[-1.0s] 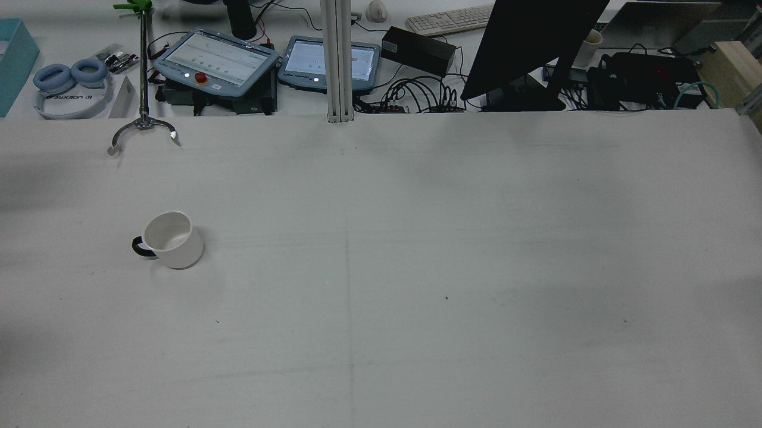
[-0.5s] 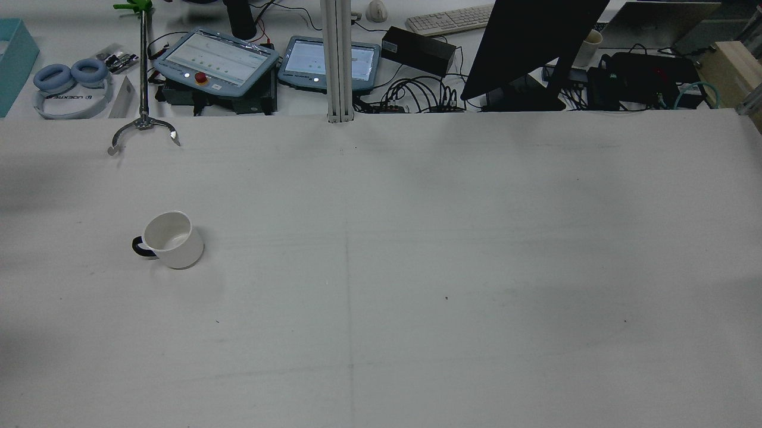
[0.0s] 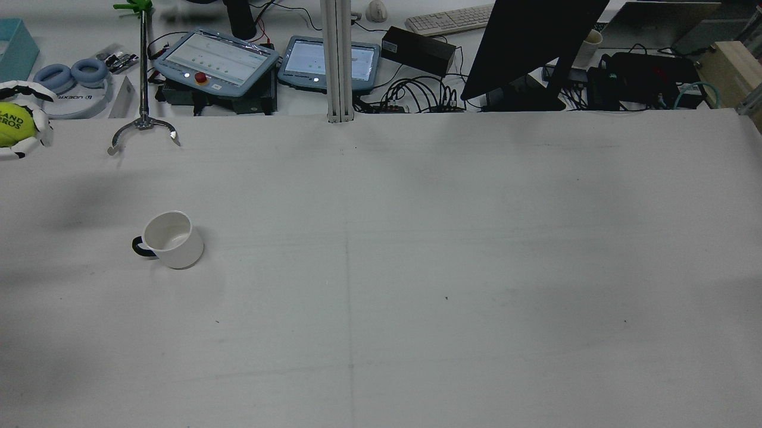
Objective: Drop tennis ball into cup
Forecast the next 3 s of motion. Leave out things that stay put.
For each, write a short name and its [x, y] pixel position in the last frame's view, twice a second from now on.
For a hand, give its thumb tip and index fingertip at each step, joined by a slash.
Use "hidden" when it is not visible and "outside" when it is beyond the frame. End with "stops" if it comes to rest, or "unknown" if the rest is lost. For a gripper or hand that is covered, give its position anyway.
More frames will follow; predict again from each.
yellow tennis ball: [11, 125] [113, 170] [134, 183] [136, 185] [142, 191] [164, 227] [171, 240]
robot hand: [36, 140]/[56, 99] [133, 188]/[158, 147] [156, 196]/[184, 148] [157, 196]/[183, 146] [156, 192]/[180, 140] [134, 173]/[156, 121] [46, 119]/[57, 56]

